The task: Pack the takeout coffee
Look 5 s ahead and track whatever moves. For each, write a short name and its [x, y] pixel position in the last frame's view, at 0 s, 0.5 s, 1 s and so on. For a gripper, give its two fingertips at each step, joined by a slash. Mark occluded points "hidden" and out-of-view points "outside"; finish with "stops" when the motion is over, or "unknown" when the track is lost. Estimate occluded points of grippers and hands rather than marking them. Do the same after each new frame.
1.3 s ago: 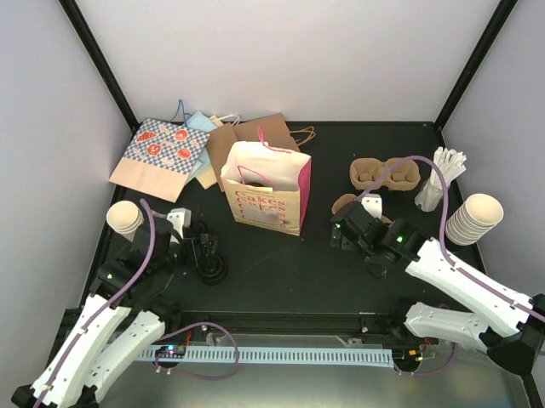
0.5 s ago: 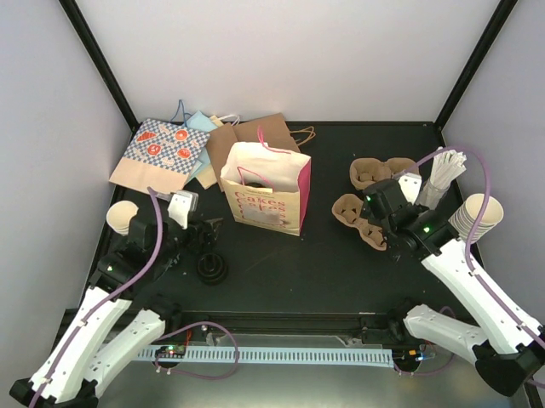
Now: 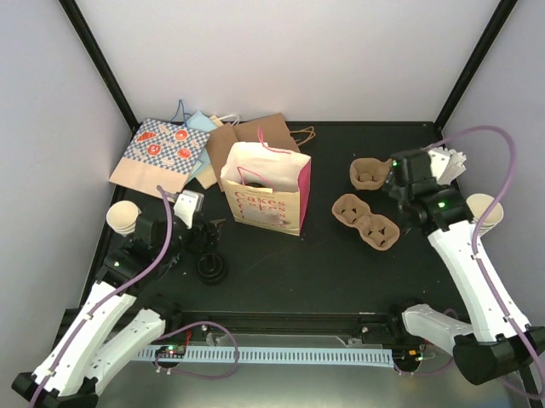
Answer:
black paper coffee cup: [477, 214] hidden hidden hidden hidden hidden hidden hidden hidden [424, 226] [320, 251]
stack of paper cups: [469, 224] [469, 224] [469, 224] [469, 224] [469, 224] [469, 224] [468, 225] [462, 225] stops
robot's left gripper: [194, 212]/[225, 222] [204, 202]/[231, 216] [239, 182]/[259, 212] [287, 163]/[297, 204] [281, 166]/[293, 208] [251, 173]/[270, 213] [235, 179]/[257, 216] [233, 187]/[257, 216] [229, 190]/[253, 217] [218, 200]/[244, 222] [201, 214]/[231, 223]
robot's right gripper: [400, 175]/[437, 190] [460, 160]/[493, 185] [451, 184]/[475, 206] [457, 185]/[483, 209] [459, 192]/[481, 213] [460, 195]/[478, 212] [458, 196]/[471, 208] [472, 194]/[473, 194] [496, 174]/[496, 174] [387, 174]/[387, 174] [311, 242]/[311, 242]

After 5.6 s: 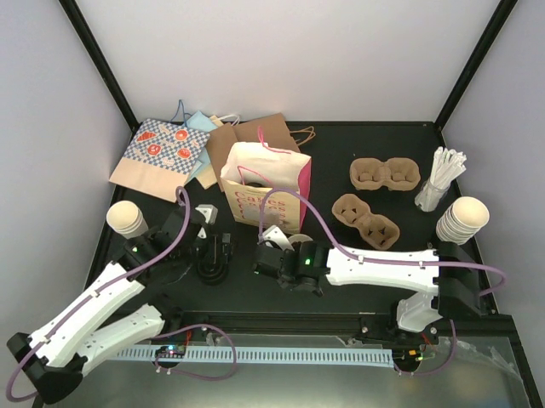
black plastic lid: [211, 265] [211, 265] [211, 265] [211, 265] [211, 265] [211, 265] [211, 264] [229, 261] [268, 258] [295, 258] hidden
robot's left gripper: [206, 242]/[237, 244] [207, 259]/[237, 257] [196, 268]/[227, 261] [195, 272]/[224, 265] [194, 271]/[222, 266] [194, 267]/[222, 262] [198, 260]/[220, 256] [216, 256]/[237, 255] [258, 256]/[276, 266] [286, 247]/[304, 267] [287, 246]/[304, 267]
robot's right gripper: [285, 258]/[286, 257] [281, 261]/[287, 256] [269, 254]/[294, 238] [270, 252]/[303, 235] [270, 251]/[302, 234] [270, 252]/[302, 234] [270, 251]/[302, 234] [285, 243]/[318, 230] [316, 238]/[347, 237] stops

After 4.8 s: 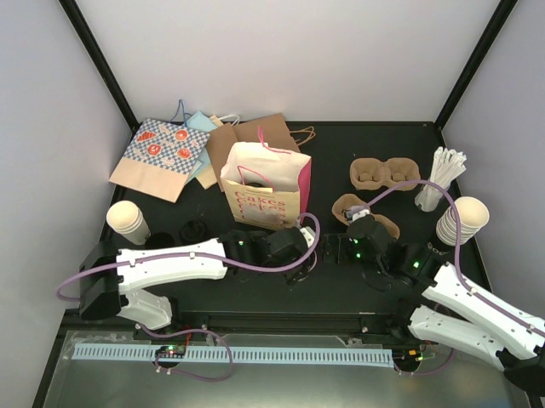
robot's left gripper: [288, 246]/[305, 267] [287, 245]/[304, 267] [290, 244]/[307, 266] [294, 241]/[311, 262] [294, 244]/[310, 265] [291, 246]/[307, 267] [292, 245]/[308, 266] [290, 246]/[307, 267] [290, 241]/[312, 268] [258, 244]/[283, 260] [258, 254]/[273, 258]
robot's right gripper: [318, 241]/[348, 239] [318, 241]/[348, 240] [317, 246]/[345, 248] [313, 251]/[338, 254] [314, 252]/[339, 255] [313, 254]/[338, 256] [312, 257]/[335, 259] [312, 253]/[334, 252] [315, 242]/[339, 237] [303, 246]/[329, 231] [289, 265]/[317, 246]

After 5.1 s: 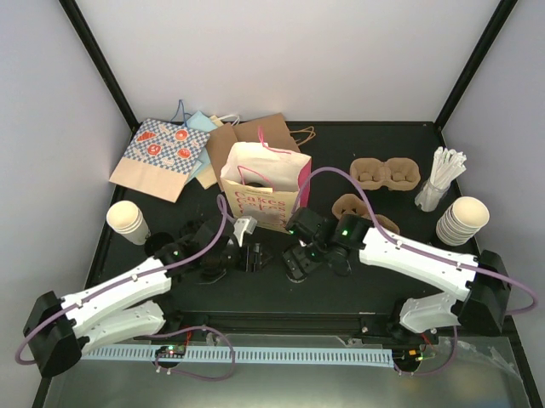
black paper coffee cup: [296, 267] [296, 267] [296, 267] [296, 267] [296, 268] [295, 269] [291, 273] [288, 276] [285, 279] stops
black plastic lid: [297, 261] [297, 261] [297, 261] [297, 261] [296, 262] [295, 264] [291, 268] [288, 271] [285, 274] stops
robot's left gripper: [260, 255]/[274, 256] [268, 258]/[280, 258] [274, 259]/[284, 259] [276, 260]/[284, 260] [278, 261]/[284, 261] [275, 263]/[283, 262] [261, 258]/[270, 257] [264, 266]/[273, 265] [268, 264]/[277, 263] [270, 264]/[278, 263] [263, 262]/[272, 262]
robot's right gripper: [289, 264]/[316, 247] [289, 264]/[312, 250] [289, 266]/[309, 253] [289, 266]/[309, 253] [289, 267]/[309, 254] [288, 270]/[308, 255] [282, 283]/[296, 263] stops

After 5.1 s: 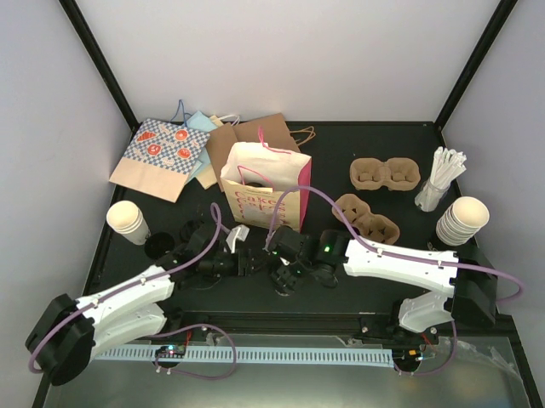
robot's left gripper: [259, 265]/[269, 264] [254, 277]/[263, 275] [257, 275]/[265, 274] [257, 268]/[266, 269] [260, 262]/[284, 277] [264, 261]/[291, 280] [269, 264]/[294, 281] [270, 265]/[293, 281] [271, 266]/[292, 281] [271, 263]/[297, 282] [266, 240]/[296, 258]
robot's right gripper: [277, 280]/[295, 263] [277, 279]/[295, 262] [275, 281]/[299, 259] [277, 276]/[302, 255] [297, 260]/[314, 255] [298, 258]/[309, 256] [297, 261]/[307, 260] [293, 263]/[302, 262] [293, 263]/[301, 262] [300, 254]/[314, 250] [299, 258]/[320, 246]

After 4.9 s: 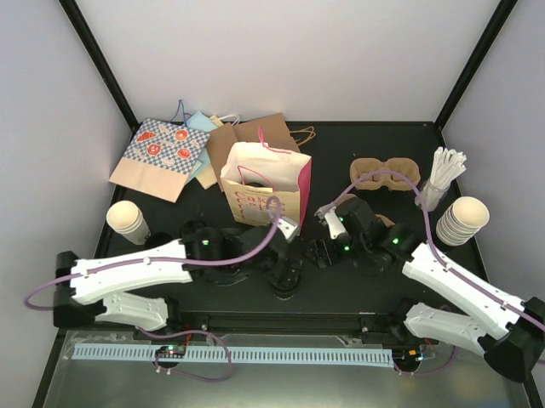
black paper coffee cup: [284, 281] [283, 281] [283, 281] [282, 280] [281, 278] [281, 266] [282, 236] [283, 206] [292, 174] hidden [283, 207]
black plastic lid: [284, 277] [283, 277] [283, 277] [282, 275] [281, 274] [283, 262] [288, 233] [293, 204] [300, 172] hidden [284, 205]
cream and pink paper bag: [266, 187] [266, 187] [266, 187] [266, 187] [266, 187] [266, 187] [266, 187] [266, 187] [266, 187] [265, 187] [263, 198]
robot's left gripper: [272, 246]/[302, 265] [206, 213]/[239, 221] [195, 212]/[229, 219] [192, 214]/[226, 221] [191, 213]/[225, 220] [187, 210]/[221, 217] [183, 203]/[218, 210] [182, 196]/[217, 203] [178, 183]/[215, 189] [180, 169]/[216, 175] [196, 159]/[228, 174]
robot's right gripper: [303, 254]/[322, 245] [277, 280]/[302, 259] [271, 285]/[295, 266] [274, 285]/[295, 268] [274, 283]/[294, 267] [275, 274]/[296, 258] [273, 258]/[295, 241] [284, 218]/[309, 203] [303, 178]/[331, 165] [275, 174]/[299, 161] [276, 206]/[296, 190]

